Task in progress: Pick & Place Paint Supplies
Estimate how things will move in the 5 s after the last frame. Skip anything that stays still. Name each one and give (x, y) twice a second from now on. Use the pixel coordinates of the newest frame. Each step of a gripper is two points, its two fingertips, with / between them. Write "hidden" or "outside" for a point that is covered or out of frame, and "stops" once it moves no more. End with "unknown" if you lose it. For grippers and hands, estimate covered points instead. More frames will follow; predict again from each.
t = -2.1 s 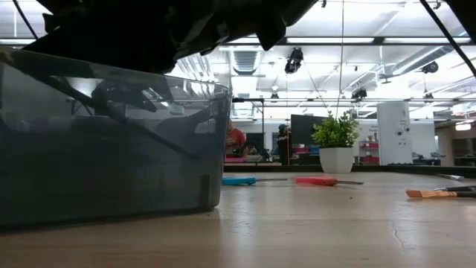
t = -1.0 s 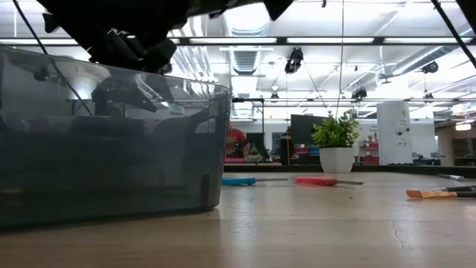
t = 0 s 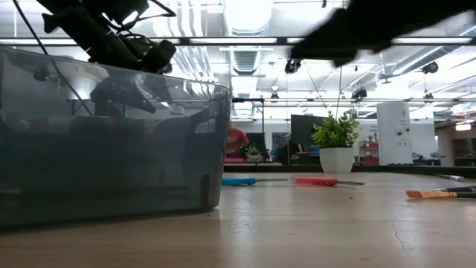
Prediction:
flat paintbrush with orange bristles and copper ferrule: (460, 194) (460, 194) (460, 194) (459, 194) (456, 194) (461, 191) (452, 142) (424, 49) (366, 27) (272, 20) (148, 35)
black paintbrush with silver ferrule: (467, 189) (467, 189) (467, 189) (463, 189) (442, 187) (412, 183) (393, 181) (386, 180) stops
robot's right gripper: (292, 52)/(289, 56) (436, 111)/(427, 115) outside outside outside outside outside (432, 49)/(432, 49) (347, 5)/(346, 5) outside (132, 39)/(132, 40)

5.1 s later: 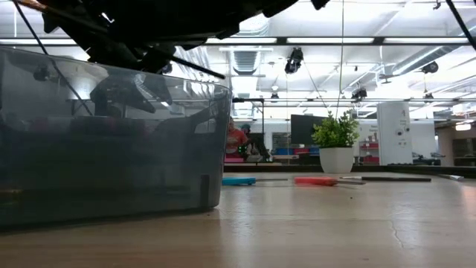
flat paintbrush with orange bristles and copper ferrule: (123, 39) (103, 47) (100, 114) (97, 182) (97, 195) stops
robot's right gripper: (120, 38)/(120, 38) (100, 41)/(100, 41) (101, 70)/(101, 70) (101, 71)/(100, 76) (104, 67)/(102, 73) (198, 31)/(194, 34) (323, 92)/(320, 94) (378, 147)/(377, 145) (380, 159)/(379, 158) (387, 179)/(387, 178) (388, 183)/(388, 183)

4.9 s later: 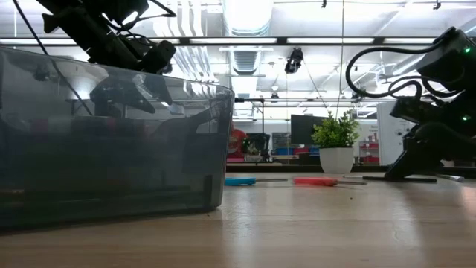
black paintbrush with silver ferrule: (390, 179) (388, 179) (388, 178) (388, 178) (388, 178) (387, 177) (384, 178) (382, 178) stops
robot's right gripper: (389, 184)/(389, 183) (380, 175)/(379, 175) (380, 176)/(380, 175) (377, 169)/(377, 167) (385, 180)/(387, 179) (378, 180)/(381, 181) (376, 179)/(378, 181) (377, 179)/(379, 181) (374, 182)/(376, 183) (374, 190)/(375, 189) (374, 190)/(375, 190)

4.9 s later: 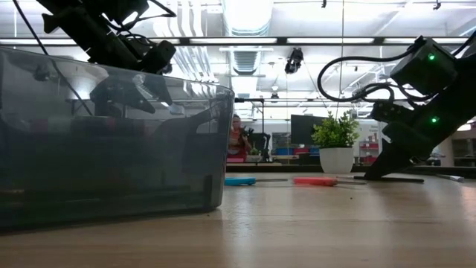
black paintbrush with silver ferrule: (380, 179) (380, 179) (380, 179) (381, 177) (375, 162) (358, 131) (332, 77) (291, 31) (215, 32) (123, 57) (103, 81)
robot's right gripper: (374, 191)/(375, 190) (374, 190)/(374, 190) (372, 185)/(373, 185) (370, 181)/(371, 181) (366, 171)/(366, 171) (346, 131)/(346, 132) (333, 76)/(333, 76) (284, 29)/(284, 29) outside (112, 47)/(112, 48) (98, 73)/(97, 74)

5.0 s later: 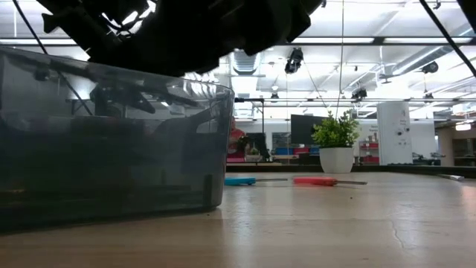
black paintbrush with silver ferrule: (103, 81) (100, 102) (103, 111) (102, 161) (100, 199) stops
robot's right gripper: (98, 73)/(97, 74) (107, 95)/(107, 95) (110, 107)/(110, 108) (114, 109)/(113, 111) (108, 97)/(106, 103) (163, 30)/(161, 36) (307, 70)/(301, 74) (436, 128)/(424, 132) (475, 144)/(460, 147) outside outside

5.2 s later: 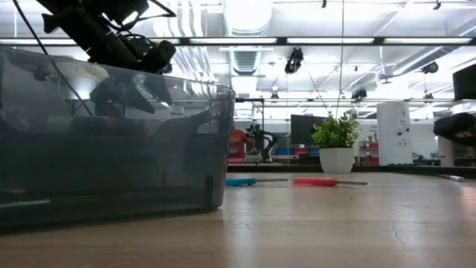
black paintbrush with silver ferrule: hidden hidden hidden (469, 161) (433, 109) (364, 46) (270, 26) (182, 28) (149, 34) (134, 65) (128, 86)
robot's right gripper: outside outside outside outside (455, 109)/(452, 109) (340, 14)/(339, 15) outside outside outside (96, 24)/(96, 25) (104, 75)/(104, 76)

